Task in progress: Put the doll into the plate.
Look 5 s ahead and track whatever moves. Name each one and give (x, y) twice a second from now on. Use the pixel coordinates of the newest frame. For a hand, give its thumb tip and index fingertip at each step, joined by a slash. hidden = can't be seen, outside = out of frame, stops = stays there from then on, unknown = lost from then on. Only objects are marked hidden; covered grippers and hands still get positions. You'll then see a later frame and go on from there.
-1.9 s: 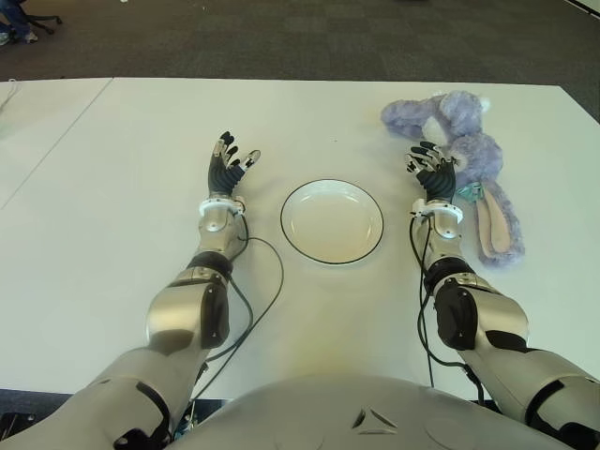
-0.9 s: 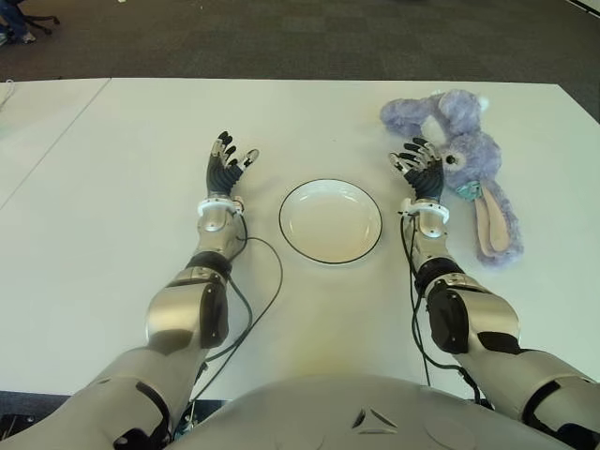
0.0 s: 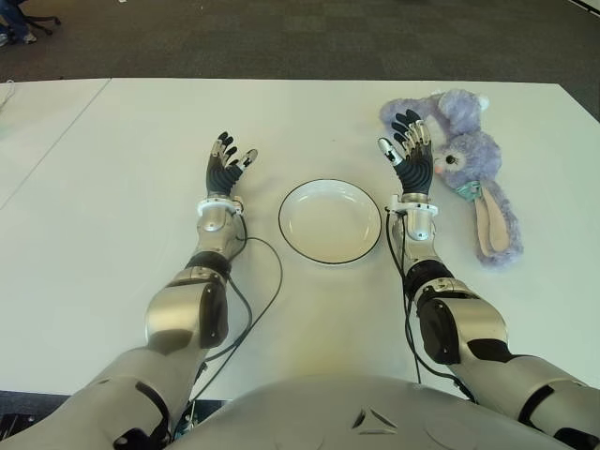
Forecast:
purple plush rabbit doll: (464, 158) (464, 158) (465, 157) (466, 157) (466, 157) (469, 157) (481, 154) (495, 150) (508, 148) (514, 150) (517, 151)
right robot hand: (381, 140)/(408, 111) (382, 137)/(408, 103) (392, 134)/(421, 96) (411, 116)/(436, 78) (413, 106)/(433, 67) (422, 99)/(433, 65) (437, 113)/(457, 81) (454, 132)/(485, 100) (469, 148)/(510, 117) (477, 154)/(517, 122) (483, 157)/(521, 126)

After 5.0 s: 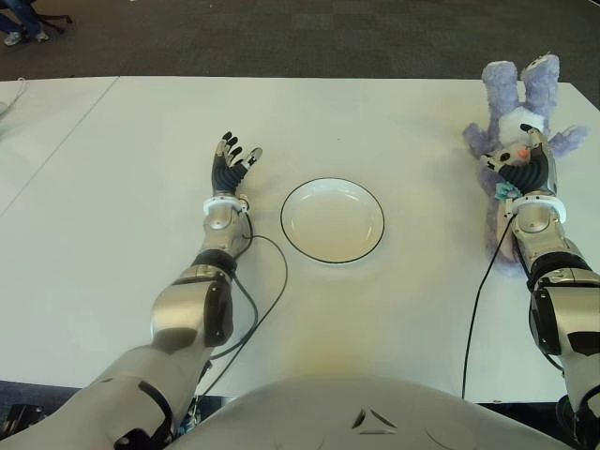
purple plush rabbit doll: (517, 151) (518, 152) (523, 156) (527, 159) (526, 159) (526, 159) (524, 158) (515, 157) (513, 155) (486, 141) (460, 137)
left robot hand: (260, 149)/(231, 133) (260, 149)/(231, 133) (258, 146)/(231, 134) (256, 145)/(231, 134) (256, 145)/(232, 134) (255, 144)/(233, 134) (253, 143)/(233, 134) (249, 143)/(230, 134) stops
right robot hand: (483, 157)/(521, 126) (484, 158)/(519, 128) (488, 170)/(519, 139) (492, 178)/(522, 145) (489, 182)/(521, 146) (492, 181)/(520, 146) (497, 172)/(528, 150) (491, 169)/(521, 149) (489, 163)/(518, 147) (468, 149)/(490, 133) (455, 127)/(467, 112)

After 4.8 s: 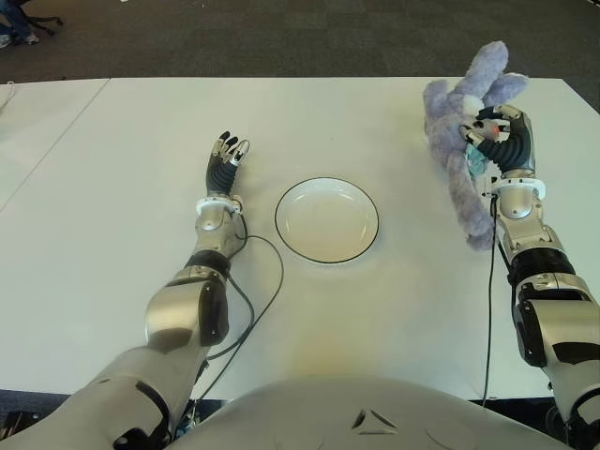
purple plush rabbit doll: (465, 134) (454, 141) (442, 148) (444, 148) (445, 149) (445, 149) (445, 150) (447, 146) (460, 142) (472, 138) (479, 137)
right robot hand: (461, 128)/(477, 114) (447, 125)/(452, 107) (432, 121)/(427, 100) (412, 131)/(402, 115) (391, 145)/(379, 134) (384, 171)/(379, 144) (378, 197)/(380, 154) (377, 208)/(385, 159) (388, 198)/(399, 151) (400, 186)/(416, 135) (415, 175)/(439, 97)

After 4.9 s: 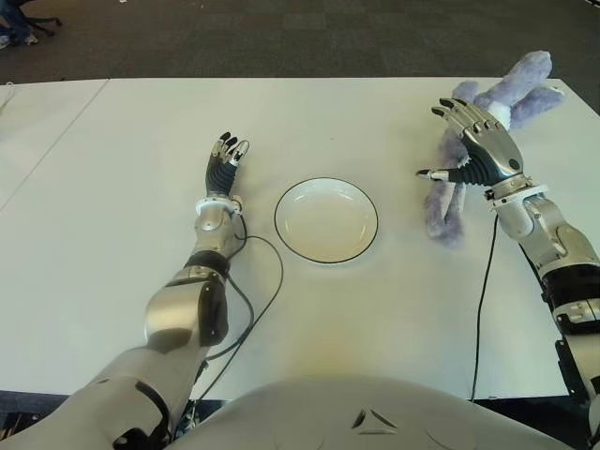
purple plush rabbit doll: (480, 137) (477, 137) (475, 137) (475, 137) (475, 137) (475, 137) (475, 137) (475, 137) (475, 137) (465, 138) (460, 138)
right robot hand: (416, 172)/(440, 100) (409, 186)/(434, 86) (407, 189)/(436, 70) (424, 152)/(463, 48) (442, 124)/(493, 34) (450, 126)/(503, 47) (454, 136)/(499, 73) (452, 150)/(485, 102) (447, 154)/(474, 115) (434, 155)/(453, 120) (437, 146)/(445, 122)

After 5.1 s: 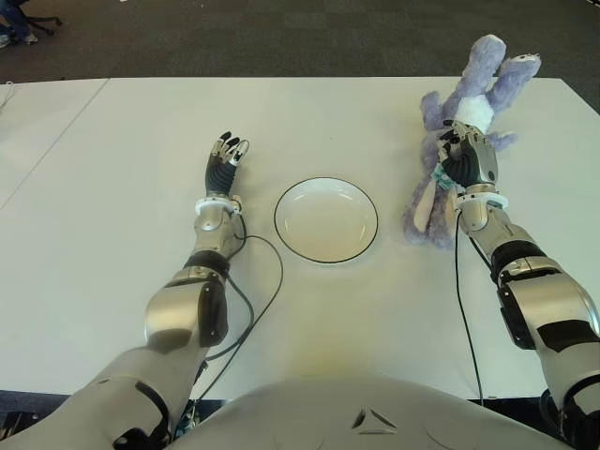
right robot hand: (439, 143)/(444, 123) (440, 143)/(447, 121) (437, 143)/(447, 120) (429, 144)/(445, 119) (422, 148)/(443, 120) (419, 159)/(446, 122) (418, 167)/(445, 126) (415, 170)/(436, 131) (407, 173)/(425, 134) (405, 173)/(423, 135) (410, 167)/(424, 137)

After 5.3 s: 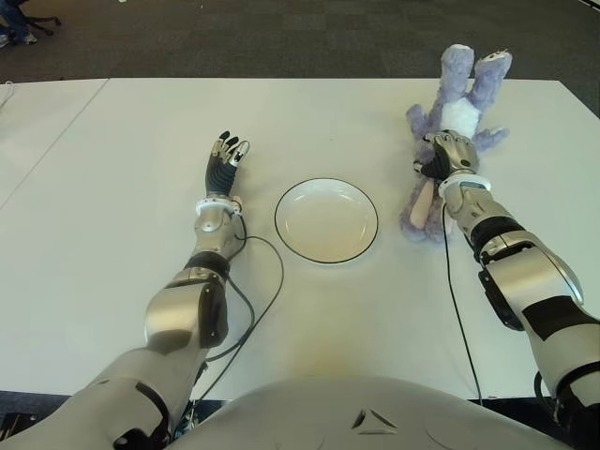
purple plush rabbit doll: (448, 142) (453, 142) (453, 139) (452, 136) (432, 130) stops
right robot hand: (414, 164)/(424, 138) (421, 159)/(431, 136) (422, 150)/(431, 130) (422, 139)/(428, 122) (388, 97)/(393, 76) (370, 93)/(376, 70) (363, 97)/(367, 79) (369, 111)/(379, 91) (399, 122)/(423, 80) (436, 123)/(469, 89) (457, 126)/(496, 96)

